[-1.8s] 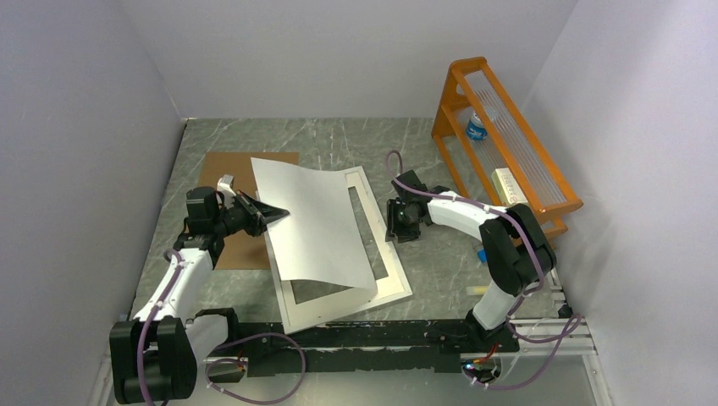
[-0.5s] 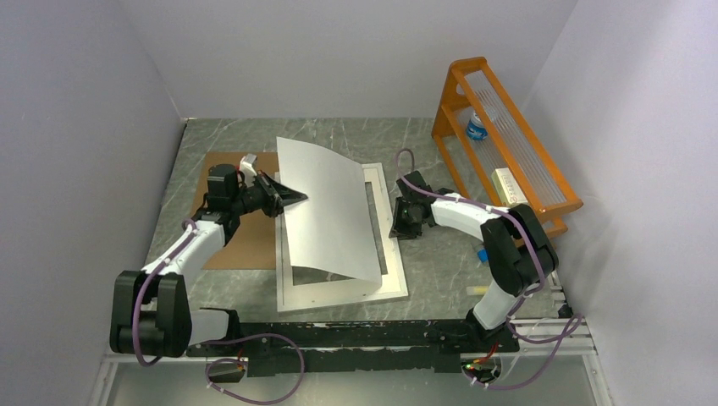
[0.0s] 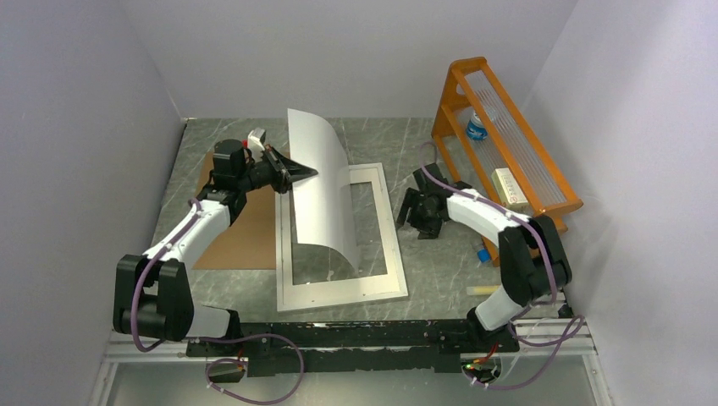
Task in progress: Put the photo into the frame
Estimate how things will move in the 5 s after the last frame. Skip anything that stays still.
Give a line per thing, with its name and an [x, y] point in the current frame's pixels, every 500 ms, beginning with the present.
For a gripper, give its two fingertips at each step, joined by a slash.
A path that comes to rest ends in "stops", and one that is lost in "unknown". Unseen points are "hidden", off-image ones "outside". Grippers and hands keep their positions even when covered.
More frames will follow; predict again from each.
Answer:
white photo sheet: [330, 195] [355, 191] [356, 222] [344, 229] [341, 229] [340, 228] stops
robot's left gripper: [316, 172]/[316, 172] [339, 170]/[339, 170] [329, 213]/[329, 213] [313, 226]/[313, 226] [307, 228]/[307, 228] [307, 226]/[307, 226] [308, 224]/[308, 224] [307, 229]/[309, 227] [295, 233]/[314, 219] [276, 234]/[300, 219] [273, 241]/[297, 227]
robot's right gripper: [398, 227]/[419, 236] [415, 215]/[435, 227] [419, 219]/[439, 232] [420, 225]/[439, 237] [420, 228]/[439, 240] [419, 231]/[439, 242] [411, 229]/[427, 239] [389, 233]/[399, 238] [380, 247]/[390, 250] [380, 246]/[390, 250] [377, 236]/[391, 240]

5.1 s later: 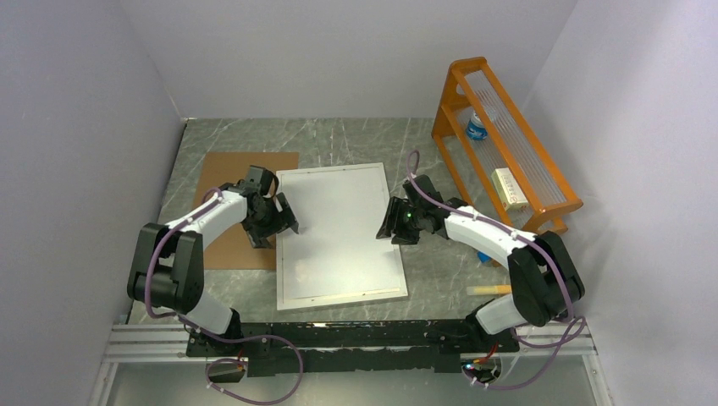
white photo sheet: [334, 228] [340, 226] [356, 218] [362, 214] stops
white picture frame: [334, 228] [340, 226] [356, 218] [362, 214] stops
brown backing board: [245, 206] [245, 206] [245, 206] [245, 206] [245, 206] [245, 206] [245, 206] [246, 204] [261, 203] [277, 202] [286, 202]
robot's left gripper: [272, 245]/[297, 232] [283, 248]/[306, 235] [304, 232]/[322, 218] [254, 202]/[277, 189] [182, 211]/[202, 192] [186, 219]/[204, 203] [191, 218]/[206, 203] [193, 220]/[207, 205] [199, 220]/[214, 205] [231, 218]/[244, 205] [234, 218]/[248, 205]
robot's right gripper: [378, 236]/[392, 240] [390, 232]/[413, 241] [401, 232]/[424, 243] [393, 195]/[415, 206] [296, 203]/[317, 211] [281, 216]/[302, 223] [276, 210]/[295, 218] [276, 204]/[293, 214] [272, 187]/[286, 198] [316, 197]/[329, 207] [318, 203]/[334, 214]

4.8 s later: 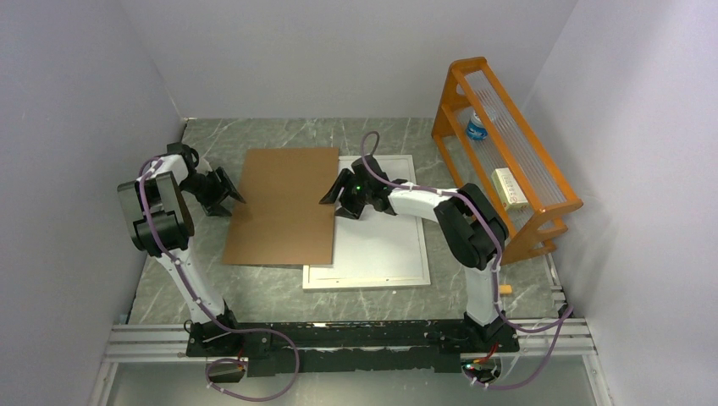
brown backing board: [286, 202] [286, 202] [289, 202] [286, 197] [290, 194] [296, 194] [321, 188] [374, 174] [369, 205] [364, 205] [359, 205]
robot's left gripper: [234, 218]/[247, 205] [234, 218]/[248, 205] [237, 220]/[251, 206] [238, 219]/[251, 207] [248, 221]/[258, 208] [256, 225]/[267, 211] [256, 224]/[268, 210] [275, 218]/[288, 204] [294, 217]/[306, 206] [298, 216]/[308, 207] [299, 215]/[309, 207]
robot's right gripper: [320, 203]/[334, 213] [317, 202]/[334, 214] [322, 206]/[337, 214] [325, 201]/[331, 204] [303, 196]/[305, 197] [315, 191]/[318, 193] [336, 193]/[337, 193] [401, 190]/[401, 190] [396, 211]/[396, 211] [390, 208]/[390, 208] [390, 210]/[390, 210]

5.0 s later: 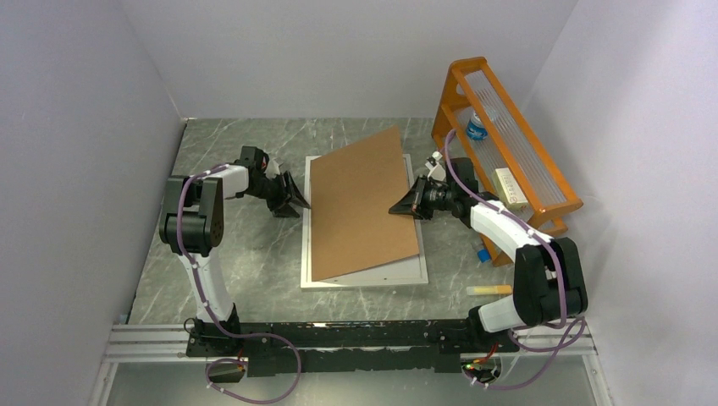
robot's left gripper: [299, 215]/[309, 207] [302, 215]/[312, 205] [301, 215]/[313, 203] [301, 215]/[314, 202] [301, 215]/[314, 202] [300, 217]/[313, 204] [301, 219]/[313, 205] [306, 231]/[318, 216] [297, 228]/[311, 214] stops
robot's right gripper: [390, 211]/[390, 212] [387, 218]/[391, 221] [385, 218]/[404, 227] [382, 224]/[406, 233] [393, 228]/[419, 235] [397, 218]/[426, 225] [406, 226]/[435, 235] [405, 236]/[430, 247] [397, 227]/[420, 235] [399, 215]/[416, 221] [395, 217]/[407, 221]

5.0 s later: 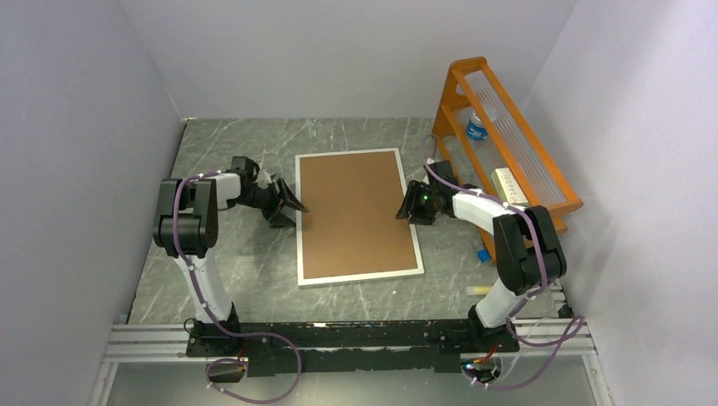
white picture frame: [355, 210] [352, 209] [350, 206] [350, 206] [350, 206] [347, 207] [326, 216] stops
brown backing board: [355, 210] [352, 209] [351, 205] [350, 206] [350, 206] [347, 207] [326, 216] stops
robot's left gripper: [297, 225]/[307, 211] [295, 224]/[306, 211] [295, 224]/[306, 211] [295, 224]/[307, 210] [288, 207]/[304, 191] [290, 190]/[303, 175] [290, 176]/[302, 163] [245, 190]/[267, 174] [253, 248]/[272, 229] [257, 252]/[276, 231] [257, 255]/[276, 233]
robot's right gripper: [395, 217]/[407, 221] [394, 211]/[405, 214] [391, 206]/[405, 210] [392, 203]/[414, 208] [385, 195]/[409, 203] [377, 210]/[400, 216] [357, 245]/[381, 247] [369, 174]/[392, 177] [358, 167]/[378, 168] [357, 172]/[376, 171] [356, 175]/[374, 172]

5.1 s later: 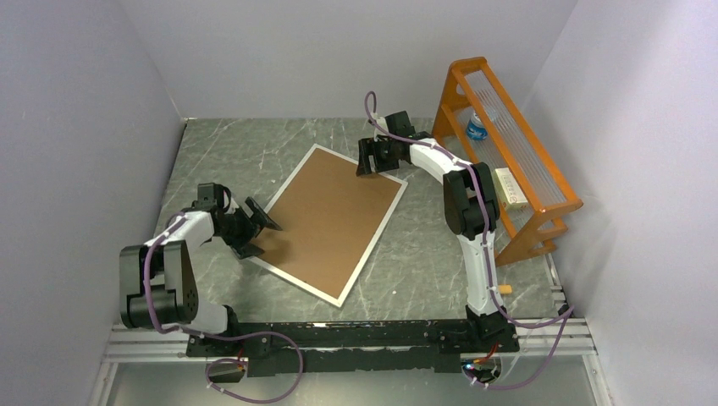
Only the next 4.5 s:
white picture frame: [326, 216] [326, 220] [319, 227] [319, 227] [319, 227] [320, 229] [322, 232] [325, 232] [330, 223] [321, 218]
brown backing board: [326, 216] [326, 220] [319, 227] [319, 227] [319, 227] [320, 229] [322, 232] [325, 232] [330, 223] [321, 218]
robot's left gripper: [263, 251]/[281, 229] [266, 249]/[283, 227] [230, 268]/[251, 244] [243, 278]/[262, 254] [246, 272]/[265, 247] [247, 271]/[265, 246] [249, 270]/[268, 246] [250, 261]/[271, 239] [252, 217]/[269, 196] [251, 190]/[267, 173]
robot's right gripper: [356, 176]/[374, 173] [358, 179]/[374, 176] [353, 191]/[370, 188] [351, 190]/[367, 189] [330, 163]/[347, 163] [328, 170]/[342, 168] [334, 176]/[345, 172] [353, 185]/[366, 183] [377, 190]/[387, 190] [376, 206]/[387, 206]

